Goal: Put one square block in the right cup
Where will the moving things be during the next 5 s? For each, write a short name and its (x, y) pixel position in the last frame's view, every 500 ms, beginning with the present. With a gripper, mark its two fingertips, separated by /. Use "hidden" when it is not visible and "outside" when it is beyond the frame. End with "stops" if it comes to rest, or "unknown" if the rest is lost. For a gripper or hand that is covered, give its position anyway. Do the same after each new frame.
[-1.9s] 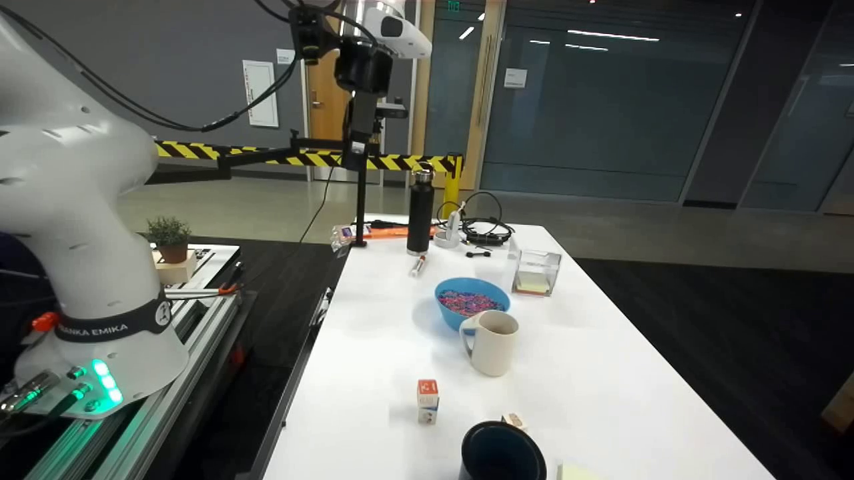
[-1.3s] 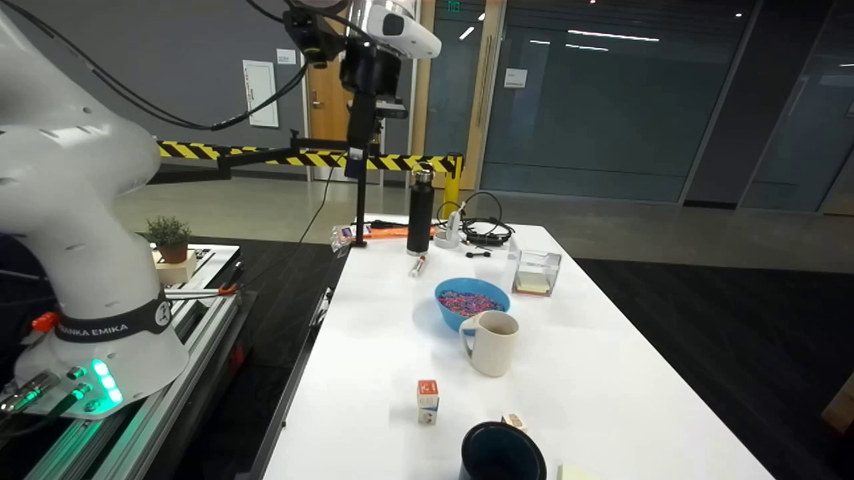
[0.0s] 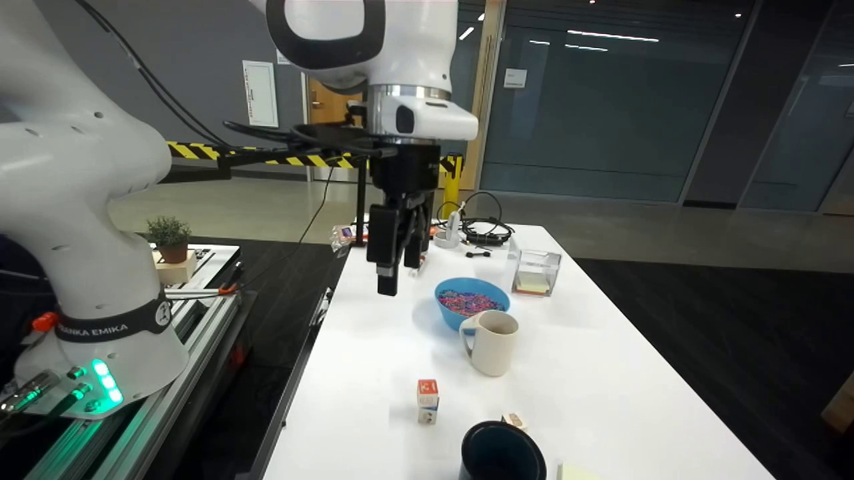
gripper: (389, 293)/(412, 269) (389, 308)/(413, 282) (419, 311)/(417, 285) (454, 325)/(441, 298) (451, 340)/(442, 306) (446, 349)/(436, 316) (440, 361)/(428, 329) (428, 377)/(418, 345) (429, 379)/(420, 347) (445, 383)/(433, 351) (446, 406)/(432, 373)

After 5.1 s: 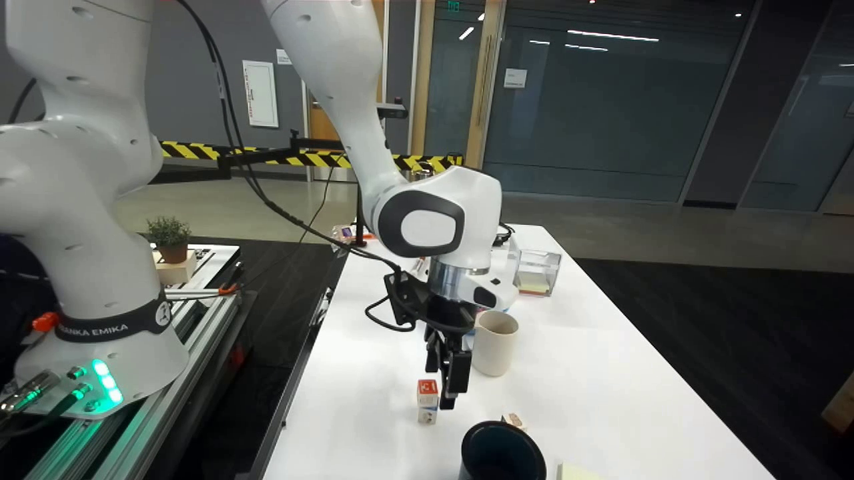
gripper: (446, 407)/(432, 374) (447, 406)/(432, 374) (446, 410)/(431, 377) (442, 408)/(428, 376) (440, 408)/(427, 376) (428, 412)/(417, 380) stops

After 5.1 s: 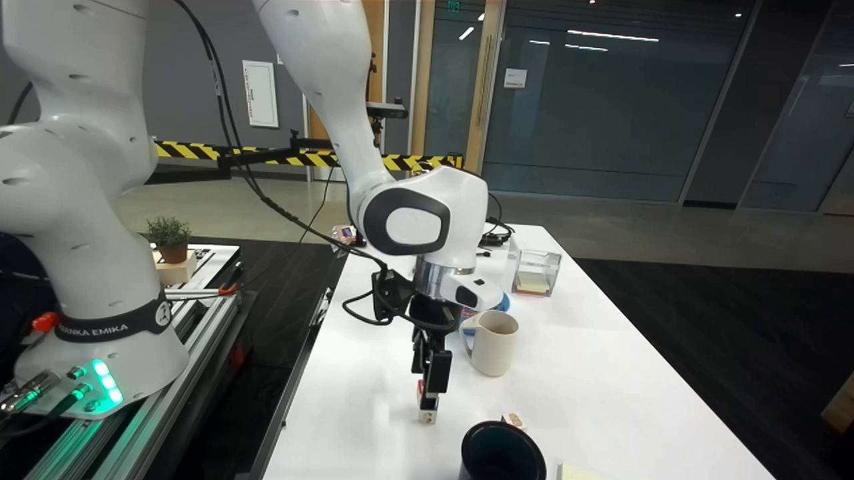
red and white letter block: (427, 393) (427, 393) (427, 393) (428, 395) (430, 395) (438, 384) (446, 371) (451, 396) (464, 414) (478, 431) (490, 448)
gripper: (428, 407)/(418, 374) (430, 406)/(421, 373) (432, 406)/(422, 375) (428, 404)/(423, 388) (429, 403)/(425, 390) (439, 390)/(434, 377) (446, 373)/(442, 362) (447, 400)/(448, 384) (443, 426)/(448, 408) (457, 445)/(461, 426) (486, 454)/(488, 434)

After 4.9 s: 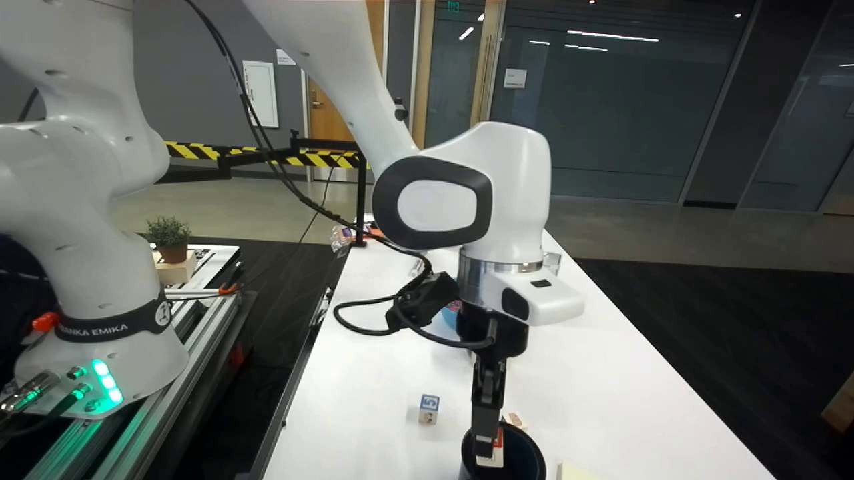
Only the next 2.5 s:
red and white letter block: (490, 447) (489, 455) (488, 464) stops
gripper: (483, 454)/(485, 434) (498, 451)/(498, 433) (505, 457)/(506, 435) (511, 463)/(511, 417) (510, 462)/(510, 414) (487, 406)/(487, 370)

